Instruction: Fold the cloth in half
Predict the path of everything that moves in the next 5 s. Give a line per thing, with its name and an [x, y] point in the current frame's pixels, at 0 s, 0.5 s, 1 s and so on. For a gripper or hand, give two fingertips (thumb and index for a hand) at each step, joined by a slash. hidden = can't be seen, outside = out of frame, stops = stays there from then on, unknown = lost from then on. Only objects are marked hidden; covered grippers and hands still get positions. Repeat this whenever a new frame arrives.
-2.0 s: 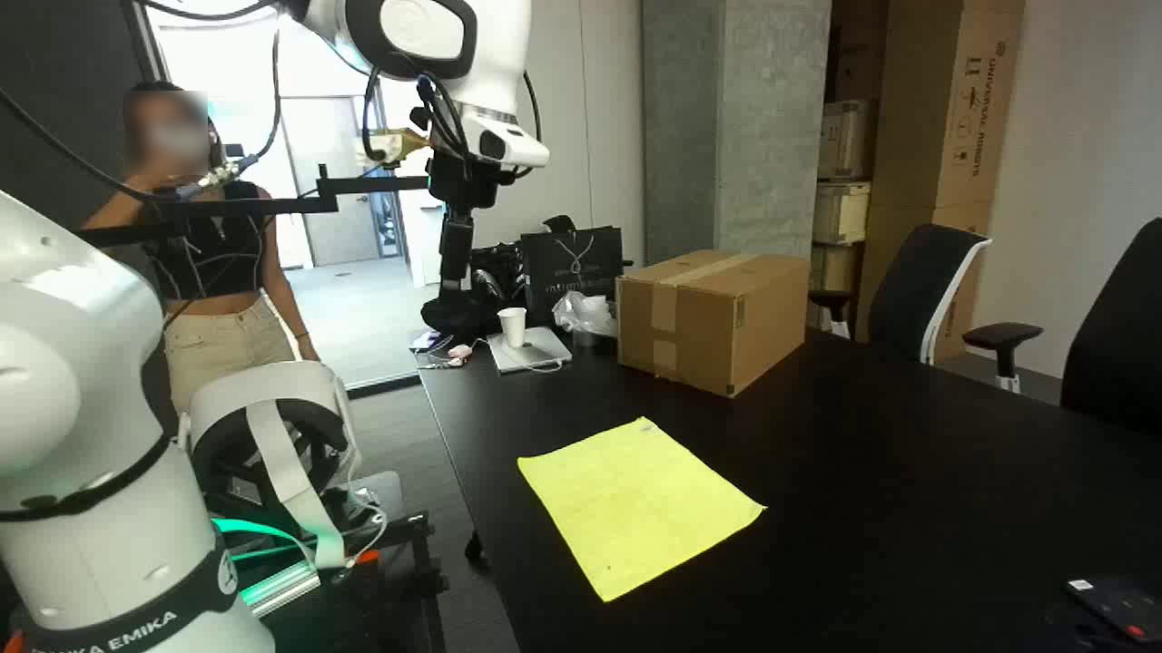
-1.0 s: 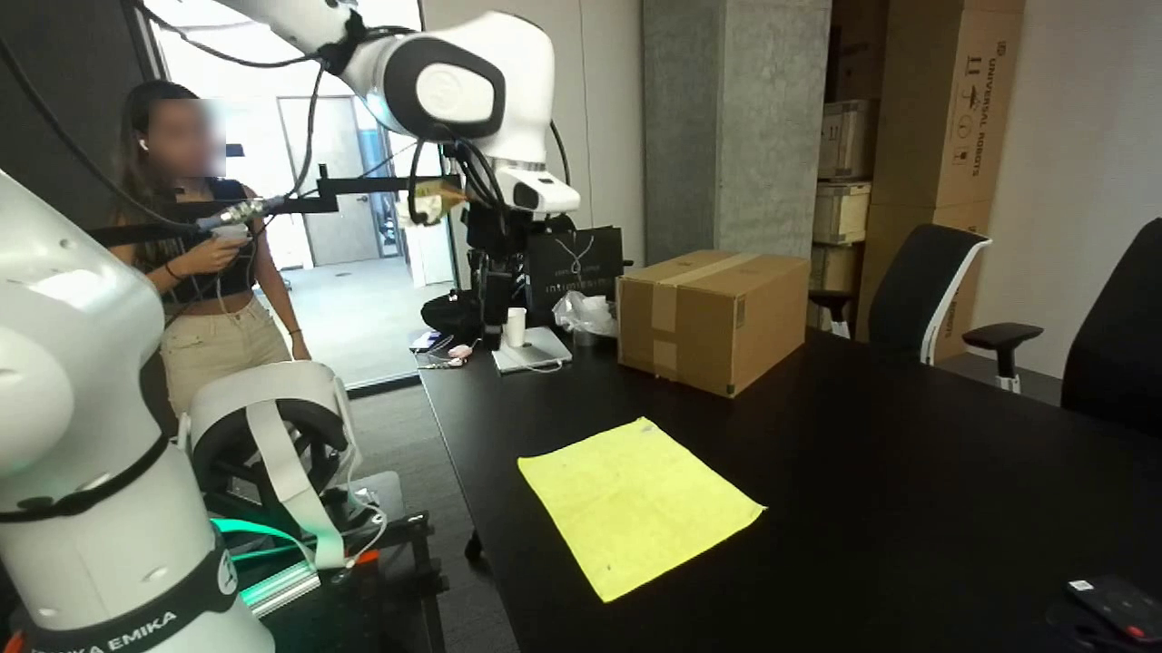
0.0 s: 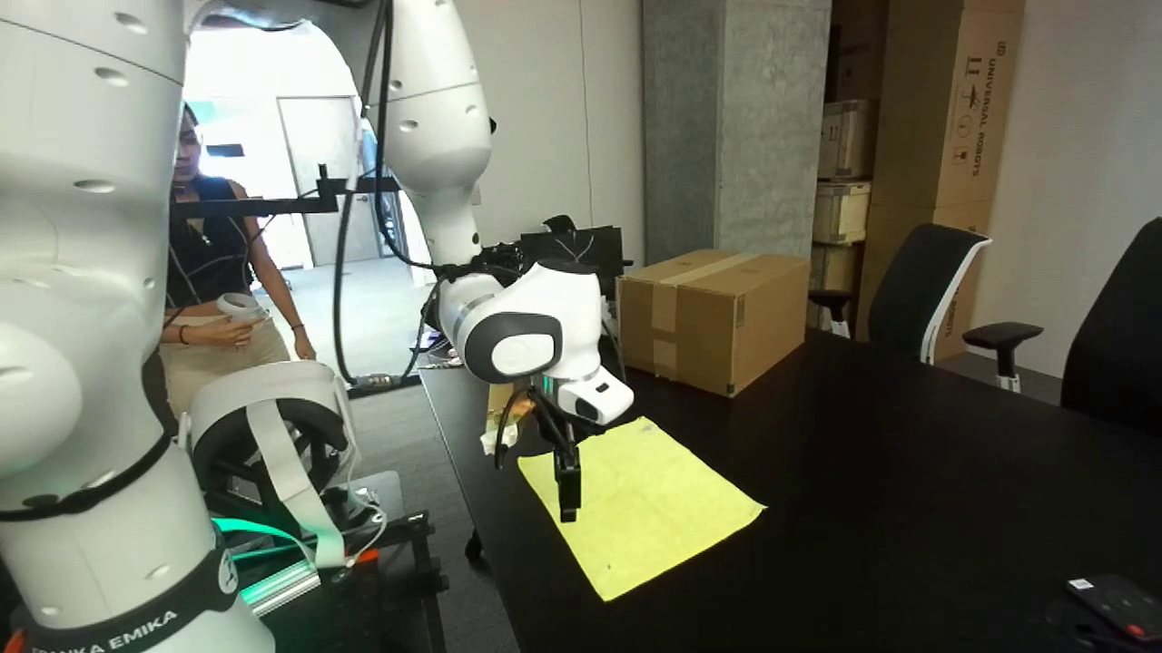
yellow cloth: [639, 502] [639, 502] [639, 502] [639, 502] [639, 500] [638, 496] [638, 493] [647, 488] [656, 485] stops
hand on the left: [238, 317]/[258, 325] [239, 330]/[259, 337] [240, 343]/[260, 350] [240, 337]/[260, 345] [244, 330]/[264, 337] [249, 322]/[269, 329] [256, 316]/[276, 323] [277, 316]/[297, 321] [307, 317]/[327, 322] [321, 312]/[340, 317] [319, 290]/[338, 295]
gripper: [569, 517]/[562, 476] [600, 542]/[592, 499] [613, 577]/[602, 532] [613, 590]/[602, 545] [615, 574]/[609, 552] [606, 553]/[603, 542] [598, 528]/[596, 522] [627, 494]/[627, 488] [679, 461]/[679, 454] [712, 451]/[712, 446] [673, 460]/[671, 445]

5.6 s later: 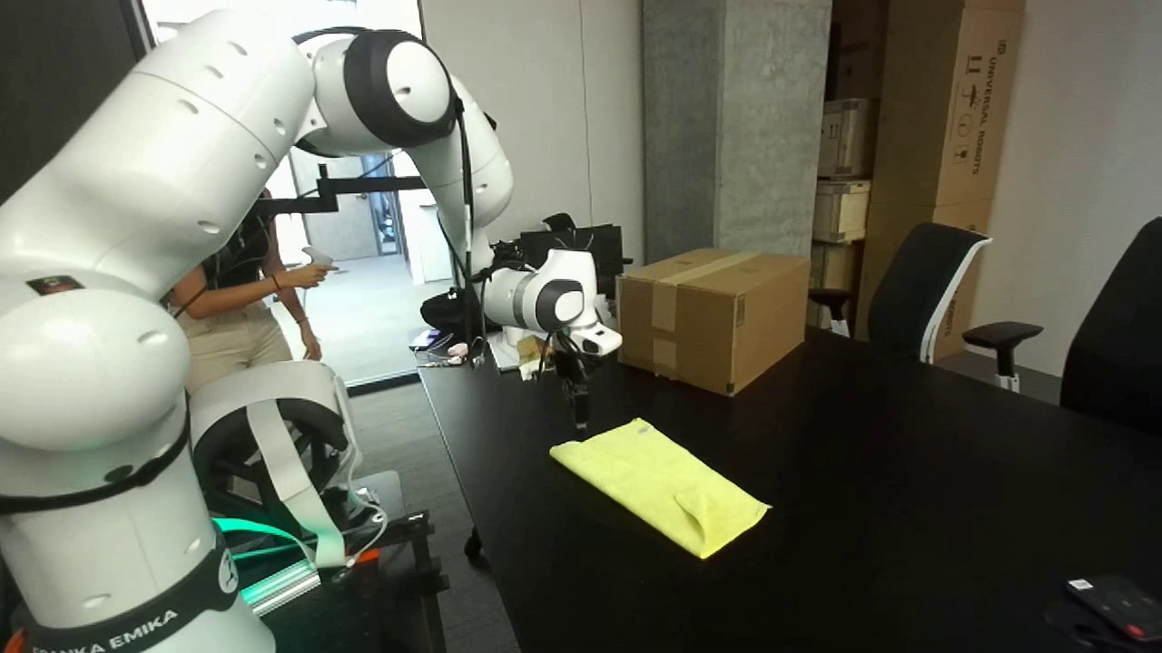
hand on the left: [316, 263]/[334, 268] [311, 266]/[328, 271] [321, 269]/[338, 275] [326, 275]/[342, 280] [326, 281]/[343, 286] [328, 285]/[344, 290] [327, 289]/[343, 292] [326, 289]/[340, 293] [323, 287]/[338, 292] [323, 281]/[339, 286] [323, 272]/[340, 277]
gripper: [581, 437]/[573, 416] [554, 440]/[544, 425] [548, 441]/[538, 428] [556, 438]/[545, 425] [570, 443]/[559, 431] [574, 449]/[562, 437] [584, 452]/[572, 440] [586, 454]/[575, 442] stops

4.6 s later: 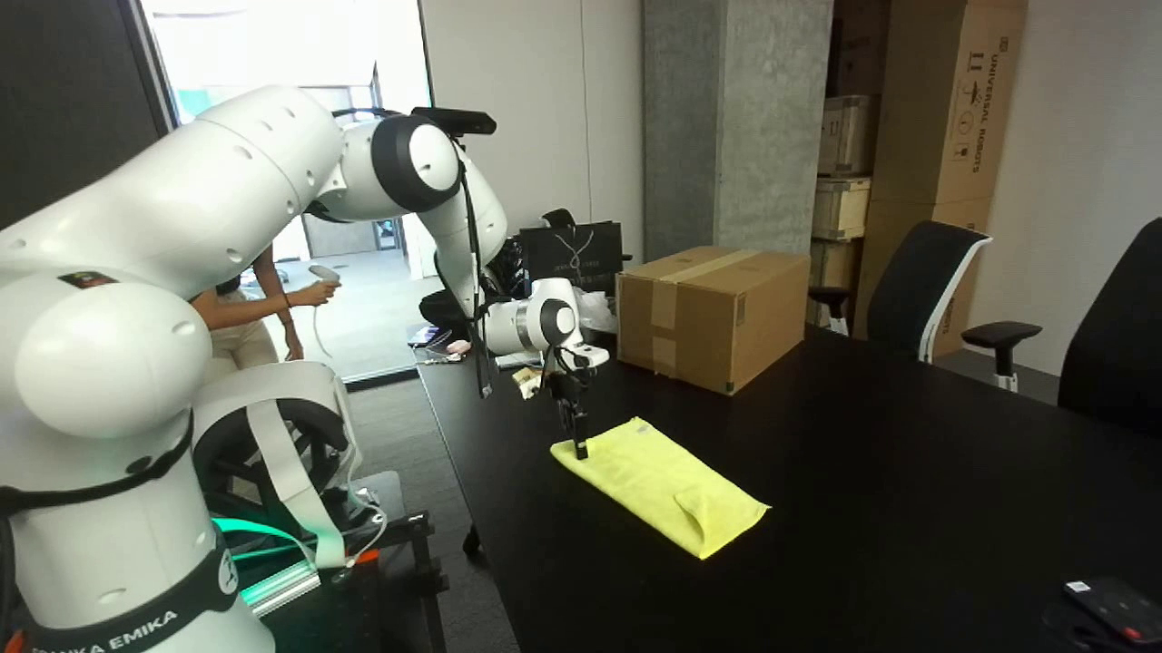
yellow cloth: [661, 484] [661, 484] [661, 484] [661, 484] [659, 483] [663, 476] [671, 471] [676, 463] stops
hand on the left: [323, 279]/[340, 285] [323, 270]/[340, 276] [323, 271]/[340, 275] [324, 278]/[340, 283] [332, 281]/[350, 287] [339, 276]/[359, 282] [359, 275]/[376, 280] [388, 288]/[404, 294] [401, 305]/[416, 310] outside outside
gripper: [584, 457]/[578, 450] [583, 453]/[577, 447] [580, 447]/[574, 442] [579, 446]/[577, 444] [575, 443]/[573, 441] [598, 417]/[596, 414] [623, 397]/[622, 394] [657, 375]/[656, 372] [695, 406]/[694, 404] [709, 389]/[706, 375] [686, 353]/[685, 334]

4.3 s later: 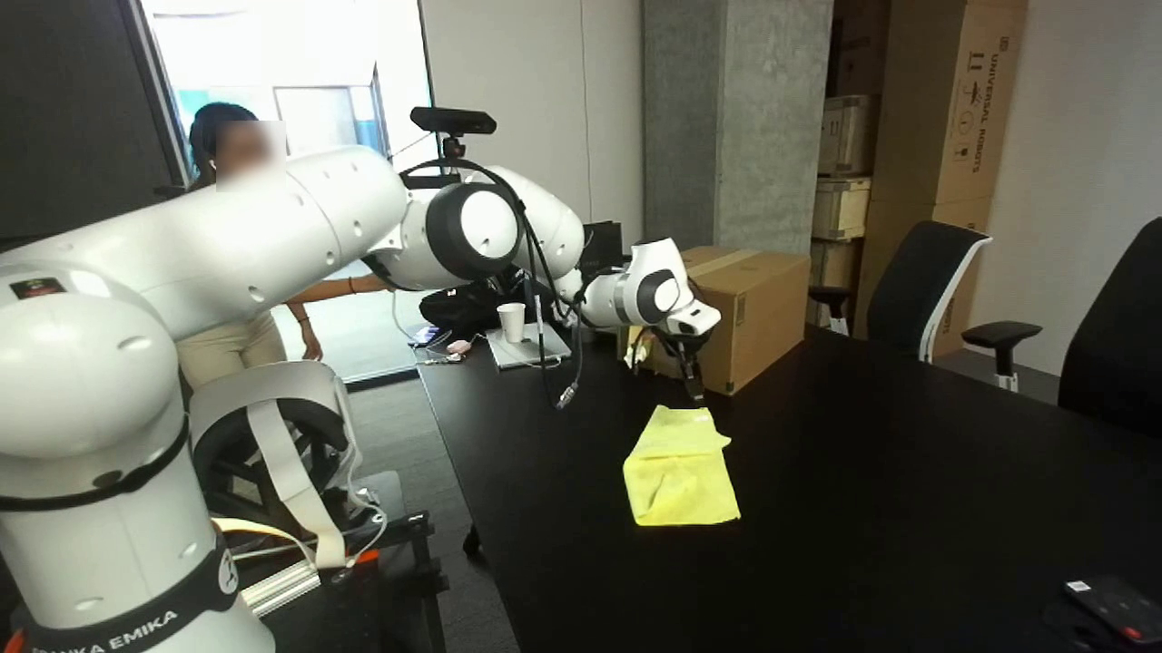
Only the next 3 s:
gripper: [704, 405]/[702, 395] [703, 361]/[700, 341] [651, 335]/[653, 320] [601, 310]/[609, 298] [553, 306]/[569, 297] [493, 318]/[519, 306] [460, 318]/[490, 302]

